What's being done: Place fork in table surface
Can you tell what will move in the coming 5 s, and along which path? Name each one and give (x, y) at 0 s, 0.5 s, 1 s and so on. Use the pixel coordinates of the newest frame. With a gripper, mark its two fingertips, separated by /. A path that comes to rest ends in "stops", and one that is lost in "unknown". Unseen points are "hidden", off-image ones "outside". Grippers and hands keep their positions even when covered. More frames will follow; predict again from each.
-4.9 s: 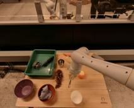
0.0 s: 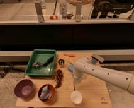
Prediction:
robot's right gripper: (76, 84)/(75, 84) (76, 84)/(75, 84) (78, 83)/(72, 84) (81, 82)/(68, 84) (81, 82)/(68, 83) stops

